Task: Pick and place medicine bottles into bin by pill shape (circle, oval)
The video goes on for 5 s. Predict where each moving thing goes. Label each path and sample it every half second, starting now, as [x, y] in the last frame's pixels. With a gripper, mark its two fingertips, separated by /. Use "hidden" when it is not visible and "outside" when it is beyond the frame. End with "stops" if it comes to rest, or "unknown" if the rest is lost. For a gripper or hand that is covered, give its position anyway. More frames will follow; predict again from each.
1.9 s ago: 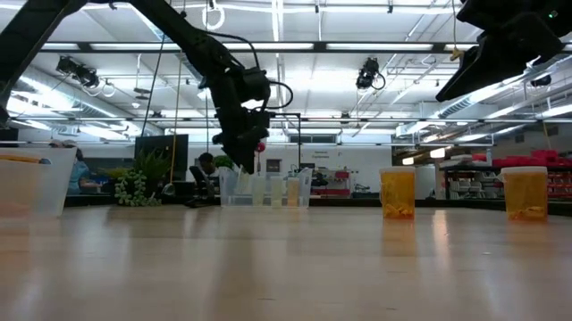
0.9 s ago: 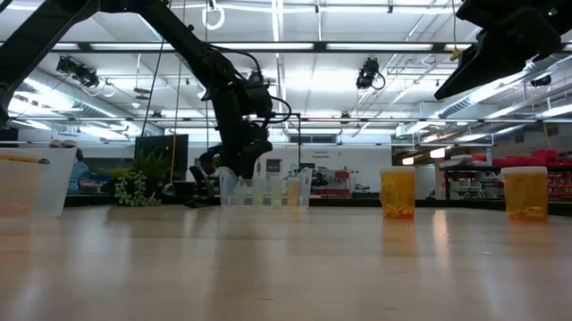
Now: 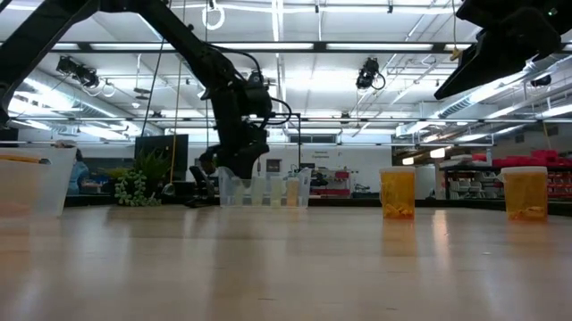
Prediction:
amber pill bottle with white cap: [398, 193] [398, 193] [398, 193] [397, 193] [379, 193] [348, 193] [319, 192] [291, 192] [268, 192] stops
robot's left gripper: [237, 185]/[247, 187] [242, 161]/[250, 163] [269, 142]/[272, 144] [262, 141]/[261, 143] [248, 125]/[247, 127] [250, 89]/[250, 89] [248, 72]/[246, 71] [230, 79]/[228, 77] [234, 92]/[233, 90] [243, 114]/[242, 112] [251, 133]/[248, 130]
robot's right gripper: [444, 95]/[436, 98] [446, 95]/[437, 99] [439, 143]/[429, 142] [421, 184]/[417, 176] [401, 202]/[397, 192] [372, 208]/[371, 199] [322, 208]/[323, 197] [288, 206]/[289, 195] [327, 188]/[326, 179] [370, 142]/[369, 141] [393, 118]/[391, 119]

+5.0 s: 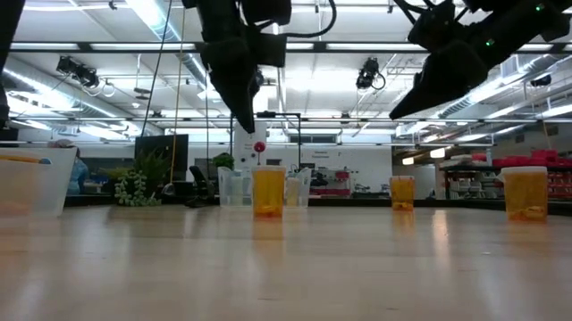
amber pill bottle with white cap: [268, 192] [268, 192] [265, 191] [261, 192] [260, 191] [254, 184] [229, 157] [183, 119] [136, 83] [80, 47] [23, 25]
robot's left gripper: [251, 133]/[248, 130] [277, 157]/[275, 150] [284, 168]/[279, 165] [276, 170]/[270, 167] [271, 178]/[265, 176] [267, 185]/[261, 184] [247, 155]/[238, 148] [193, 125]/[175, 112] [156, 89]/[134, 76] [109, 61]/[80, 48] [25, 32]/outside
robot's right gripper: [393, 118]/[391, 119] [398, 124]/[396, 124] [397, 122]/[395, 122] [396, 121]/[394, 122] [396, 121]/[394, 122] [395, 120]/[394, 121] [394, 122]/[390, 121] [382, 117]/[379, 119] stops

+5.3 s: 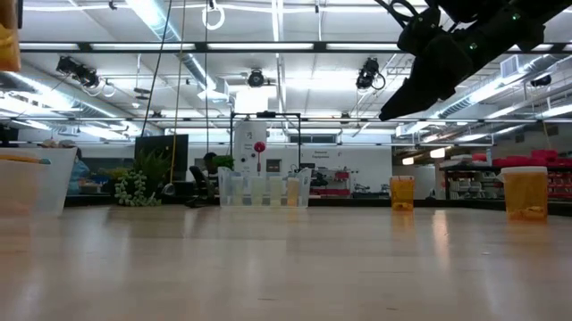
amber pill bottle with white cap: [0, 20] [0, 39] hidden hidden hidden hidden hidden hidden hidden hidden hidden
robot's left gripper: [8, 28]/outside [1, 55]/outside outside outside outside outside outside outside outside outside outside
robot's right gripper: [382, 113]/[380, 120] [381, 112]/[380, 121] [381, 112]/[380, 121] [381, 112]/[380, 121] [381, 112]/[380, 121] [381, 112]/[380, 121] [381, 112]/[380, 121] [390, 125]/[389, 133] [408, 159]/[415, 161] [422, 184]/[427, 180] [408, 188]/[412, 188]

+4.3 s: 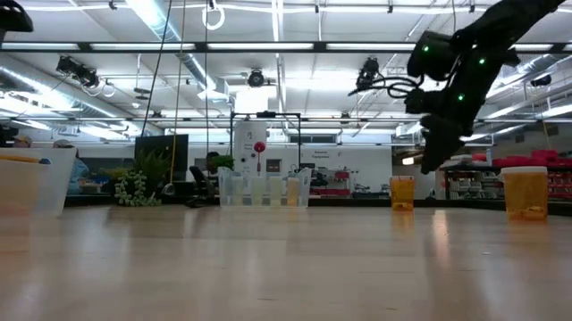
amber pill bottle with white cap: [402, 193] [402, 193] [402, 193] [397, 190] [374, 177] [351, 156] [337, 141] [312, 146] [285, 164] [265, 184] [259, 188]
robot's left gripper: outside outside outside outside outside outside outside outside outside outside [3, 58]/outside
robot's right gripper: [424, 174]/[431, 172] [419, 192]/[423, 187] [400, 193]/[403, 191] [396, 192]/[398, 191] [370, 174]/[370, 175] [347, 150]/[346, 156] [333, 132]/[332, 141] [320, 124]/[318, 137] [251, 144]/[250, 153] [260, 174]/[254, 181] [258, 170]/[250, 179]

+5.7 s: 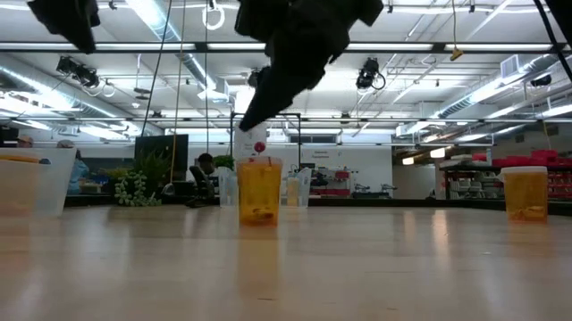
amber pill bottle with white cap: [259, 191] [259, 191] [259, 191] [259, 191] [259, 191] [259, 191] [258, 191] [256, 191] [240, 186] [214, 175] [159, 138]
robot's left gripper: [92, 53]/[77, 23] [154, 72]/[149, 49] [205, 102]/[208, 81] [232, 118]/[237, 101] [259, 124]/[260, 106] [276, 152]/[274, 143] [278, 175]/[271, 173] [269, 186]/[259, 189] [263, 188]/[256, 189] [229, 174]/[215, 174] [180, 137]/[156, 134]
robot's right gripper: [251, 116]/[242, 130] [293, 86]/[286, 101] [363, 89]/[352, 103] [396, 88]/[384, 101] [401, 99]/[390, 109] stops

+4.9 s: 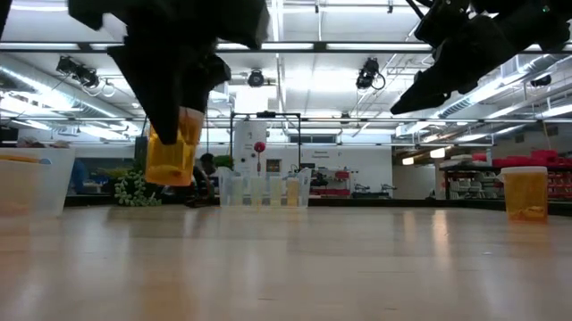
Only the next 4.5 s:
amber pill bottle with white cap: [173, 146] [101, 105] [32, 77] hidden hidden hidden hidden hidden hidden hidden
robot's left gripper: [190, 144]/[169, 142] [125, 111]/[97, 102] [59, 87]/[25, 69] outside outside outside outside outside outside [12, 97]/outside
robot's right gripper: [401, 101]/[391, 113] [397, 100]/[390, 114] [394, 101]/[390, 116] [394, 101]/[390, 116] [393, 100]/[390, 116] [391, 97]/[388, 114] [392, 97]/[388, 114] [392, 97]/[388, 114] [394, 97]/[389, 115] [443, 131]/[437, 144]

